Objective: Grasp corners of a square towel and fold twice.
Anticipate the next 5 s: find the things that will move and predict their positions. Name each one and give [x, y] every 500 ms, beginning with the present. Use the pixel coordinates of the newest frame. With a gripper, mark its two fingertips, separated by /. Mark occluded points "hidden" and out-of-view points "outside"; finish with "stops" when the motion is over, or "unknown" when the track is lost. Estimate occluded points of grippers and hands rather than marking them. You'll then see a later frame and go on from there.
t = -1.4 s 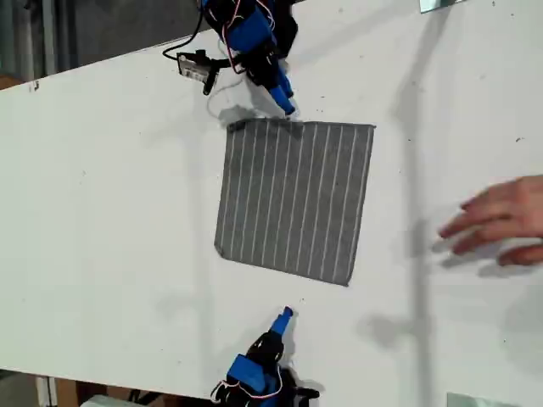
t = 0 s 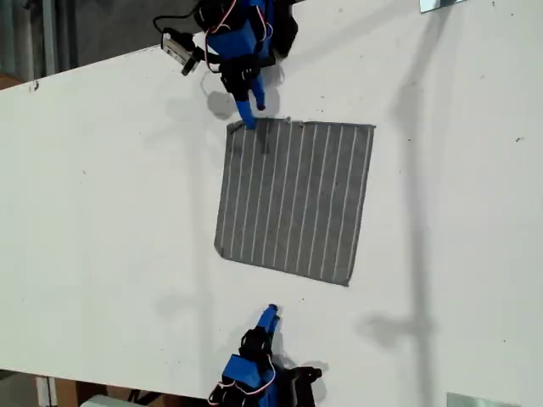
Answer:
right gripper: [252, 127]/[261, 109] [297, 129]/[297, 114] [341, 131]/[333, 119] [374, 142]/[359, 129] [383, 153]/[365, 137] [378, 158]/[361, 140] [373, 163]/[357, 143] [356, 150]/[349, 140] [347, 139]/[344, 135] stops
left gripper: [273, 306]/[277, 318] [274, 303]/[278, 317] [275, 300]/[280, 315] [277, 300]/[281, 315] [279, 300]/[283, 316] [281, 301]/[285, 316] [282, 301]/[287, 317] [284, 301]/[288, 317] [292, 301]/[298, 316] [305, 297]/[307, 314] [330, 276]/[327, 297]

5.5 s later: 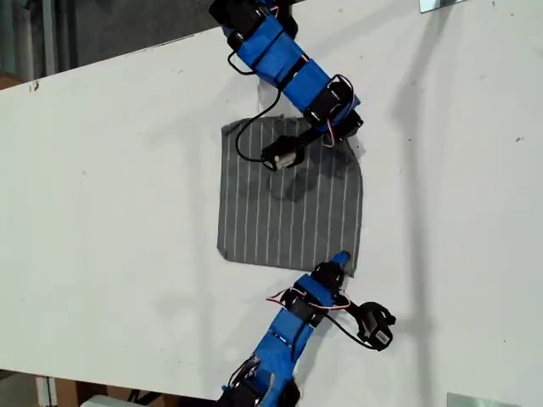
gray striped towel: [290, 192] [286, 194] [277, 196] [269, 197] [263, 199] [257, 201] [252, 206] [247, 212] [247, 215] stops
right gripper: [346, 136]/[343, 132] [341, 136]/[338, 133] [315, 139]/[315, 134] [290, 140]/[292, 135] [267, 136]/[269, 131] [244, 131]/[247, 127] [243, 135]/[244, 125] [248, 141]/[245, 123] [252, 147]/[248, 123] [254, 148]/[250, 123] [263, 150]/[259, 124]
left gripper: [346, 254]/[342, 273] [339, 261]/[338, 268] [309, 260]/[309, 267] [281, 259]/[282, 266] [260, 259]/[261, 266] [239, 259]/[239, 266] [232, 258]/[231, 270] [227, 258]/[226, 274] [220, 269]/[218, 288] [207, 284]/[206, 304] [210, 286]/[209, 306]

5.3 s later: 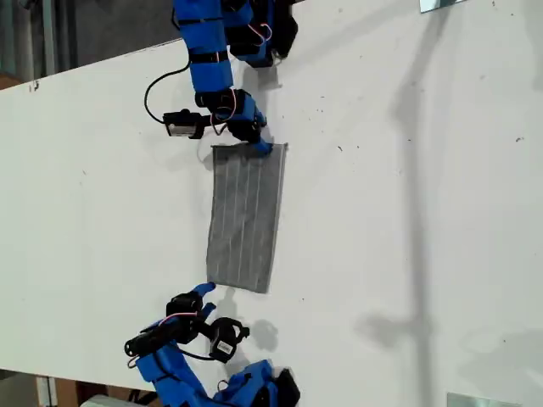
gray striped towel: [246, 216] [246, 216] [246, 200] [247, 179] [251, 160] [250, 155] [248, 168] [249, 177] [250, 180] stops
right gripper: [270, 152]/[265, 125] [265, 161]/[260, 137] [262, 145]/[258, 131] [260, 122]/[259, 113] [259, 104]/[259, 92] [247, 104]/[247, 91] [233, 141]/[233, 130] [239, 176]/[237, 165] [246, 201]/[239, 184] [248, 202]/[242, 178] [253, 165]/[259, 143]
left gripper: [214, 285]/[214, 305] [218, 289]/[218, 310] [222, 290]/[222, 311] [229, 287]/[228, 307] [238, 281]/[238, 302] [247, 278]/[246, 299] [254, 279]/[253, 299] [260, 280]/[259, 301] [263, 282]/[262, 302] [262, 286]/[263, 305] [257, 295]/[262, 311]

